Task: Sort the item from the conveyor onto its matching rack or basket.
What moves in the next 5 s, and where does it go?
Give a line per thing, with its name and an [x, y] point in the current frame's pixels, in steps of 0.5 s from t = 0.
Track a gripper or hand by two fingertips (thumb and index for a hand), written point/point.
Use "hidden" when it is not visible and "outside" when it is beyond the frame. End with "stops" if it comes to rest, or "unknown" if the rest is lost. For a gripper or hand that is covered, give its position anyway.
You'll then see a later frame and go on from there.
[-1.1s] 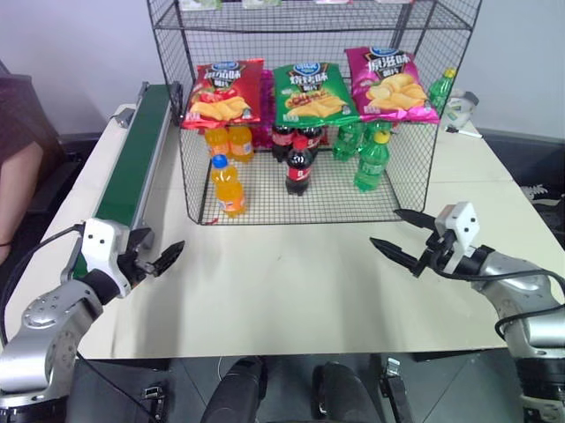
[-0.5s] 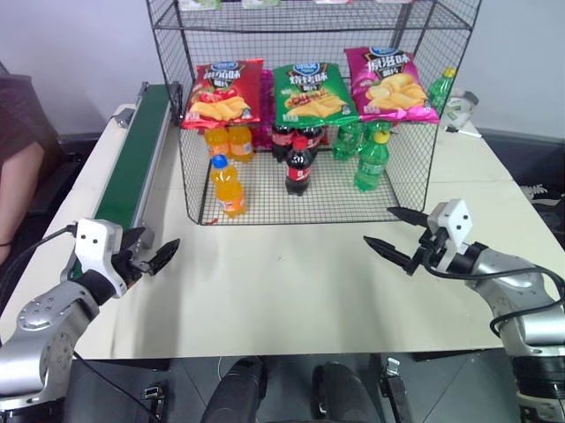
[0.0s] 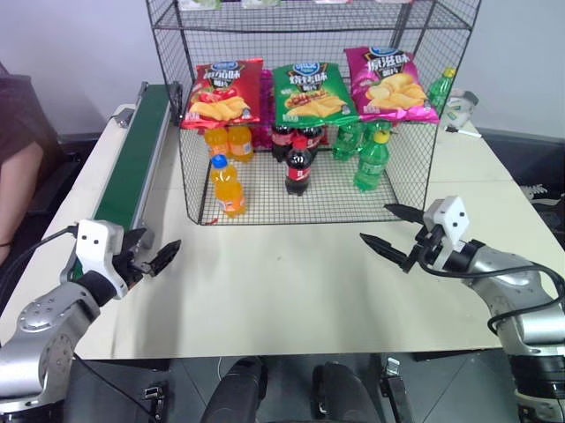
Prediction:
orange soda bottle with blue cap: [228, 187] [228, 187] [228, 187] [186, 160] [101, 69] [117, 83] [124, 101] [114, 119] [105, 137] [92, 160] [81, 183]
left gripper: [147, 228]/[181, 240] [147, 229]/[182, 241] [145, 226]/[180, 237] [149, 218]/[185, 228] [141, 213]/[177, 221] [111, 212]/[152, 215] [91, 211]/[134, 211] [77, 211]/[122, 210] [64, 211]/[109, 209] [52, 207]/[99, 204] [48, 203]/[95, 200]
right gripper: [359, 234]/[384, 205] [356, 235]/[380, 208] [350, 234]/[374, 207] [347, 231]/[371, 204] [328, 233]/[351, 204] [299, 246]/[323, 212] [286, 254]/[310, 219] [283, 254]/[306, 219] [279, 255]/[303, 219] [278, 251]/[301, 217] [277, 249]/[301, 215]
human hand: outside outside [207, 184]/[241, 186] [155, 145]/[186, 151] [74, 59]/[98, 63] [87, 68]/[108, 69] [89, 78]/[109, 75] outside outside outside [54, 211]/[30, 219]

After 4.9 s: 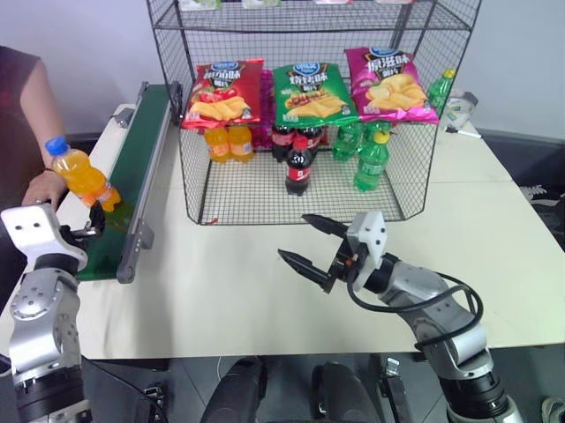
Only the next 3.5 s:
orange soda bottle with blue cap: [84, 176] [68, 208] [92, 194] [154, 163] [214, 171] [234, 178] [228, 183] [226, 183]
left gripper: [49, 204]/[97, 201] [41, 202]/[86, 194] [65, 183]/[108, 177] [131, 153]/[172, 152] [198, 160]/[229, 160] [219, 166]/[247, 167] [212, 164]/[245, 165] [202, 172]/[236, 178]
right gripper: [277, 249]/[301, 215] [277, 249]/[301, 215] [277, 249]/[301, 215] [280, 247]/[305, 214] [288, 244]/[315, 213] [290, 239]/[319, 208] [288, 236]/[317, 205] [284, 239]/[312, 206]

